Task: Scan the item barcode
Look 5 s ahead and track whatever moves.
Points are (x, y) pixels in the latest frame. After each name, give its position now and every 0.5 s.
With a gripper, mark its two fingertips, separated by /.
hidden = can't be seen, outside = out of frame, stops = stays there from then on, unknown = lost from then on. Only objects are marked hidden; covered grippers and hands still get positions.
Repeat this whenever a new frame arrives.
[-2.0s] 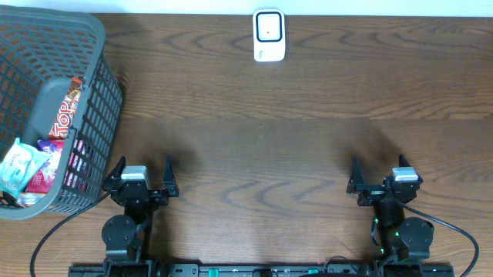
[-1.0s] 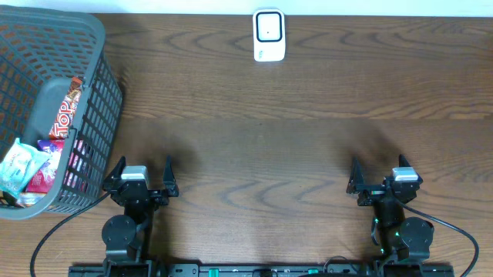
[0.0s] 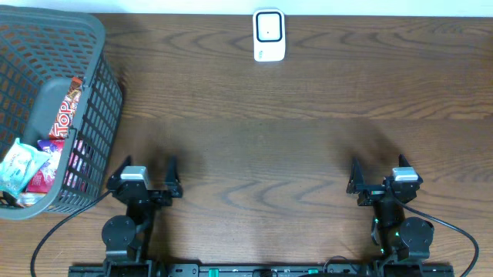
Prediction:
pink and purple packet: (55, 165) (55, 165) hidden (55, 165) (55, 165) (55, 165) (54, 155) (51, 128) (50, 50) (223, 79) (286, 116)
left gripper: (129, 156)/(173, 157) (163, 148)/(187, 165) (150, 104)/(177, 104) (68, 34)/(96, 59) (15, 56)/(39, 71) (40, 93)/(58, 101) (50, 125)/(65, 129) (46, 107)/(57, 111) (43, 45)/(54, 51) (223, 83)/(235, 87) (278, 107)/(293, 111)

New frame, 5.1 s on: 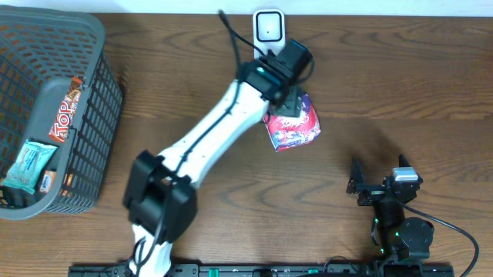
red TOP candy bar: (66, 109) (66, 109) (66, 109) (66, 109) (66, 109) (66, 109) (105, 75) (144, 41) (205, 69) (239, 112) (246, 121)
left gripper: (280, 110)/(296, 114) (173, 93)/(193, 98) (66, 76)/(90, 83) (50, 81)/(72, 87) (56, 90)/(74, 95) (62, 100)/(77, 104) (101, 71)/(113, 75) (140, 41)/(149, 46) (201, 69)/(211, 74) (236, 104)/(248, 109) (120, 74)/(142, 81)

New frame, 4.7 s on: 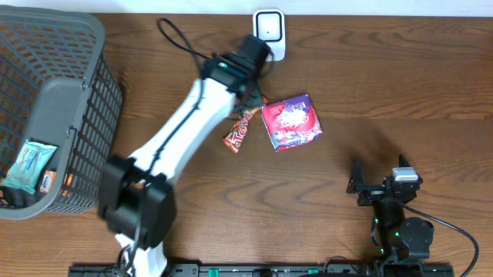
small orange and white pack: (56, 182) (56, 182) (56, 182) hidden hidden hidden hidden (236, 112) (252, 131) (252, 137) (252, 137)
left gripper: (236, 104)/(257, 109) (42, 54)/(65, 62) (40, 108)/(60, 114) (42, 149)/(61, 152) (44, 169)/(60, 171) (89, 156)/(104, 159) (164, 126)/(179, 129) (232, 108)/(246, 111) (245, 112)/(262, 114) (200, 88)/(222, 92) (35, 60)/(57, 72)

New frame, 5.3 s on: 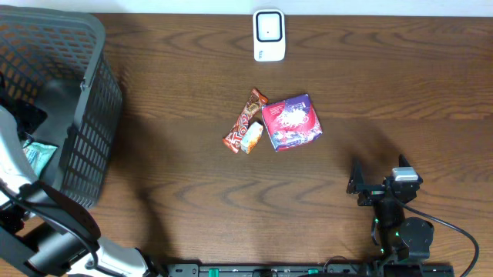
teal wipes packet: (29, 166) (34, 168) (36, 169) (36, 169) (36, 167) (40, 153) (46, 126) (77, 111) (86, 108) (74, 99) (58, 87)
left gripper: (25, 108)/(45, 117) (38, 142)/(58, 147) (42, 148)/(54, 151) (42, 141)/(56, 144) (40, 132)/(58, 135) (39, 134)/(49, 136) (35, 112)/(42, 112) (42, 79)/(54, 86) (63, 85)/(74, 96) (58, 89)/(67, 99) (43, 87)/(51, 94)

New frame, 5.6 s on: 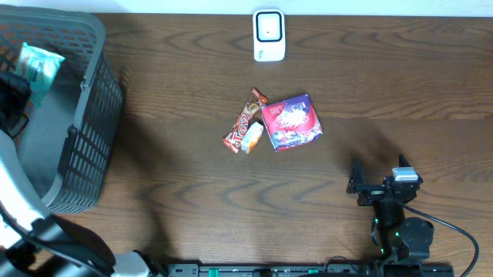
pink and purple packet: (291, 122) (291, 122) (291, 122) (291, 122) (291, 122) (291, 122) (291, 122) (291, 122) (291, 122) (297, 123) (328, 123)
teal wipes packet: (37, 72) (148, 56) (220, 94) (226, 126) (217, 126) stops
left gripper: (25, 85)/(31, 89) (128, 63)/(132, 71) (203, 88)/(207, 96) (216, 89)/(222, 111) (208, 82)/(214, 113) (205, 90)/(212, 122) stops
right gripper: (355, 158)/(401, 155) (355, 158)/(401, 155) (355, 158)/(401, 155) (355, 158)/(401, 155) (345, 162)/(385, 153) (332, 168)/(363, 150) (330, 167)/(358, 142) (319, 149)/(335, 131) (307, 131)/(312, 119) (302, 117)/(299, 111) (326, 120)/(326, 115)

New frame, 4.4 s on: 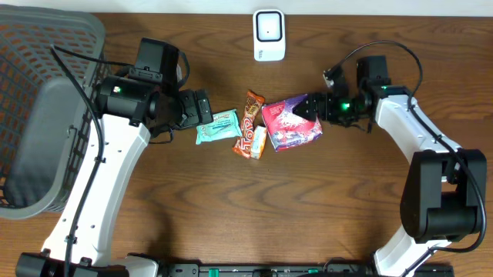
pink and purple packet: (291, 122) (322, 123) (352, 124) (383, 125) (354, 126) (338, 126) (329, 124) (304, 116) (284, 109) stops
right gripper: (297, 116)/(293, 110) (321, 120)/(320, 114) (345, 123)/(347, 119) (368, 127)/(374, 123) (312, 126)/(321, 120) (325, 118)/(327, 112) (338, 122)/(334, 117) (317, 116)/(310, 108) (302, 106)/(293, 97) (298, 113)/(292, 107) (297, 115)/(293, 112)

